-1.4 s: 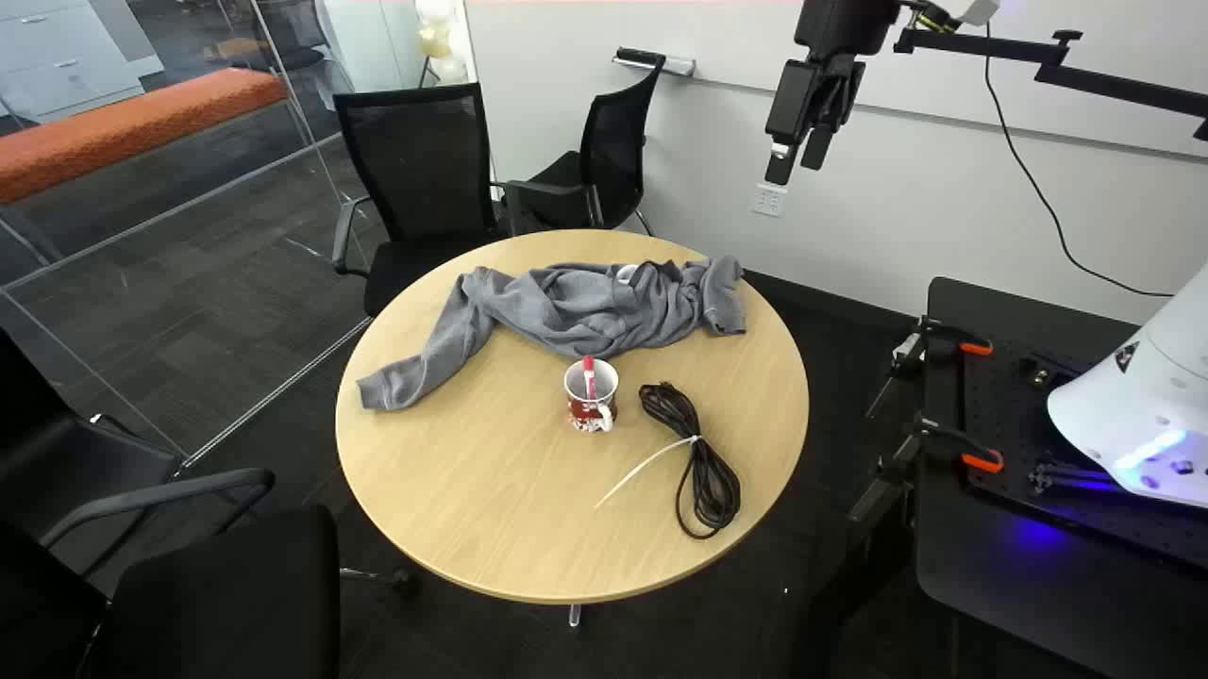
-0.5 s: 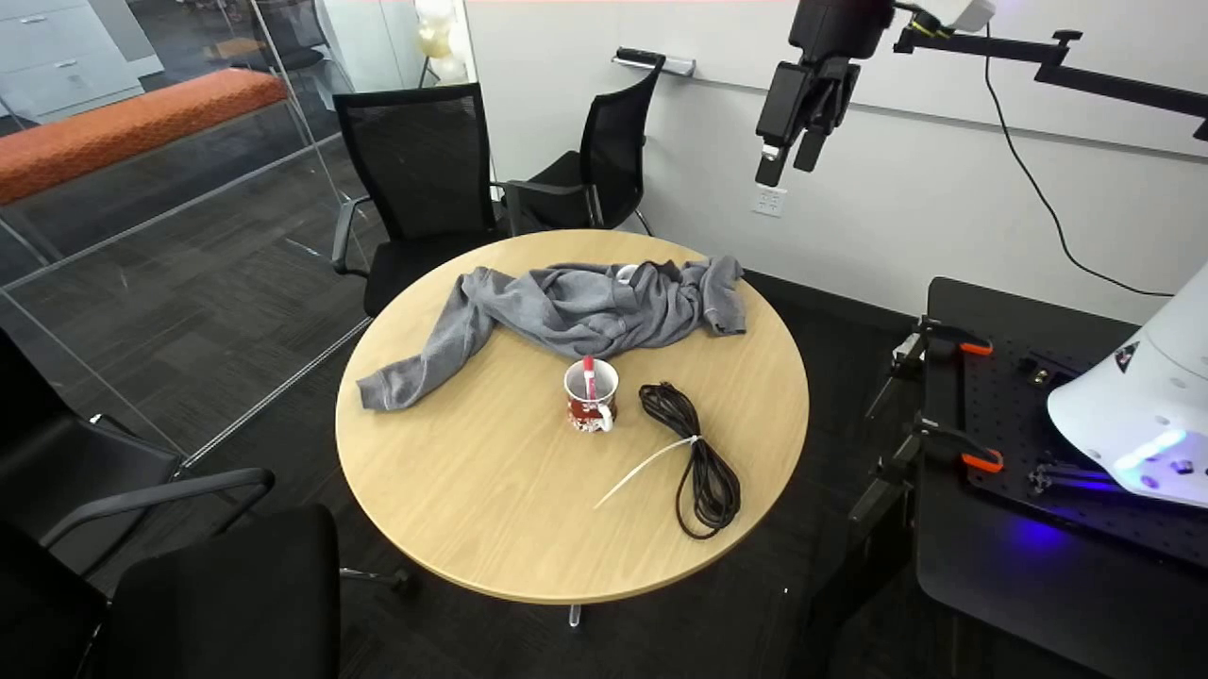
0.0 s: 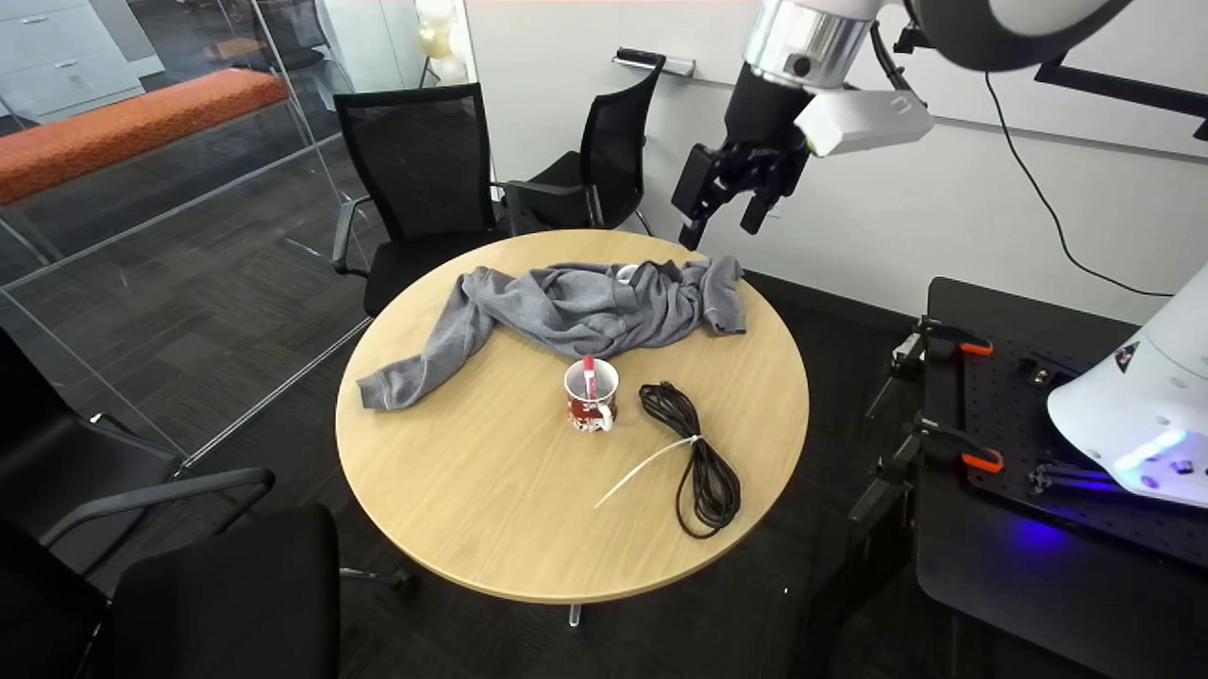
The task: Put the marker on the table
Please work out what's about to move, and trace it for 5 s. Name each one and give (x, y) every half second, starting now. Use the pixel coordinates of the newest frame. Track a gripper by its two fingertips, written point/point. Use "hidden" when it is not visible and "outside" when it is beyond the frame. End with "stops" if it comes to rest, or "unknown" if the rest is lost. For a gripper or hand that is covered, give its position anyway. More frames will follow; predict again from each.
gripper: (743, 226)/(688, 241) (703, 267)/(645, 279) (664, 289)/(608, 300) (647, 314)/(593, 325) (644, 334)/(592, 345) (642, 340)/(592, 351) (639, 342)/(589, 352) (635, 338)/(586, 347) (622, 348)/(578, 357) (605, 359)/(580, 365) (598, 359)/(579, 363)

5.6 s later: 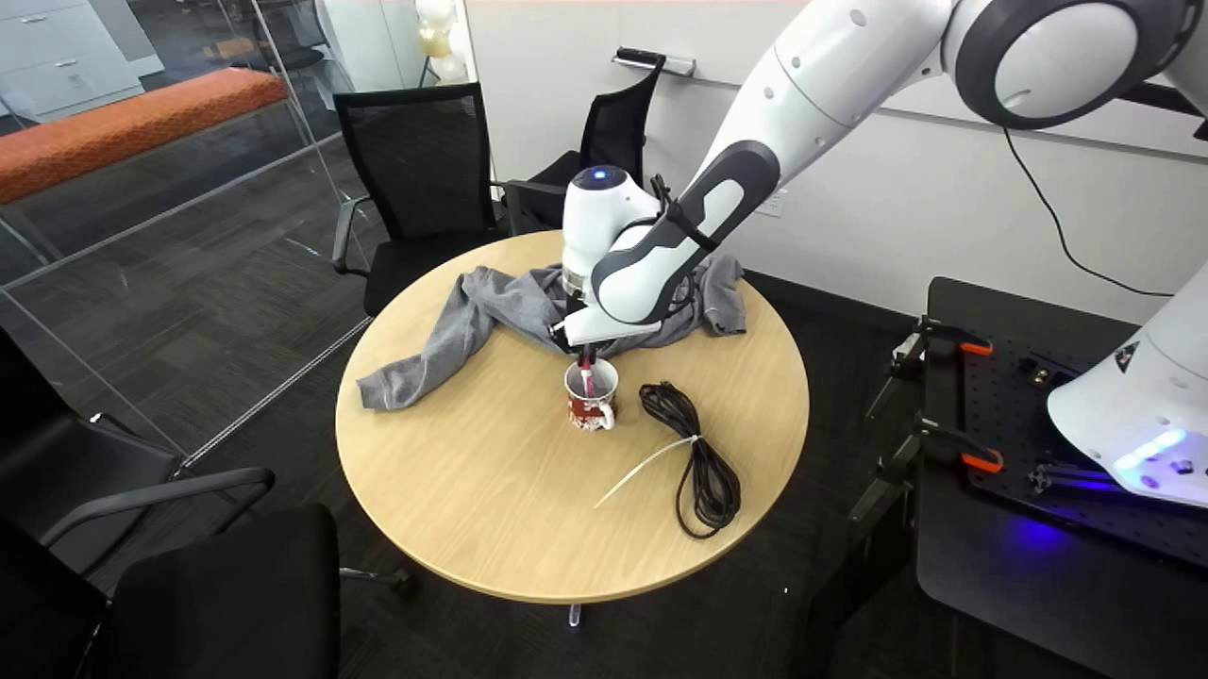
red and white marker: (587, 385) (583, 377) (578, 358) (574, 348) (581, 367) (592, 396) (591, 414) (590, 432) (586, 446) (578, 454) (578, 462)
gripper: (590, 359)/(580, 361) (585, 357)/(576, 359) (579, 329)/(569, 331) (578, 308)/(568, 310) (569, 327)/(560, 332) (584, 361)/(577, 368) (581, 391)/(576, 399) (575, 407)/(571, 417) (562, 422)/(558, 432) (554, 434)/(551, 444) (556, 436)/(553, 446)

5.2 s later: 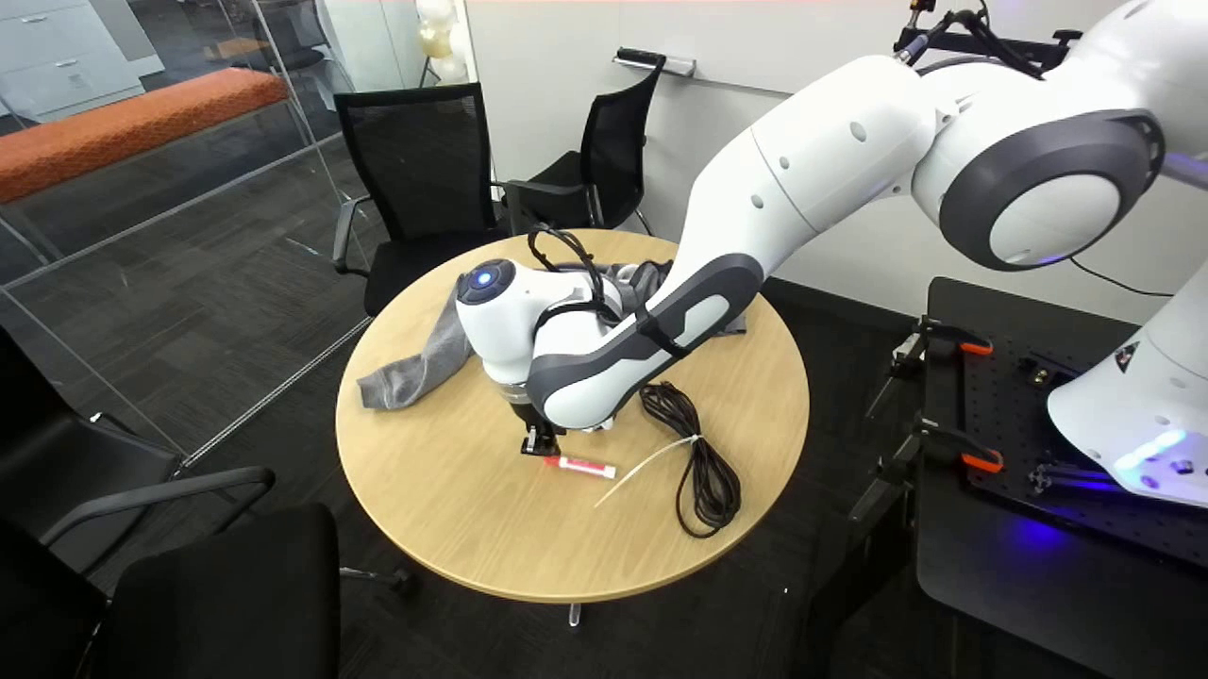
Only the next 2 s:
gripper: (559, 434)/(554, 450) (541, 407)/(526, 450) (527, 360)/(500, 404) (548, 330)/(514, 370) (586, 314)/(550, 350)

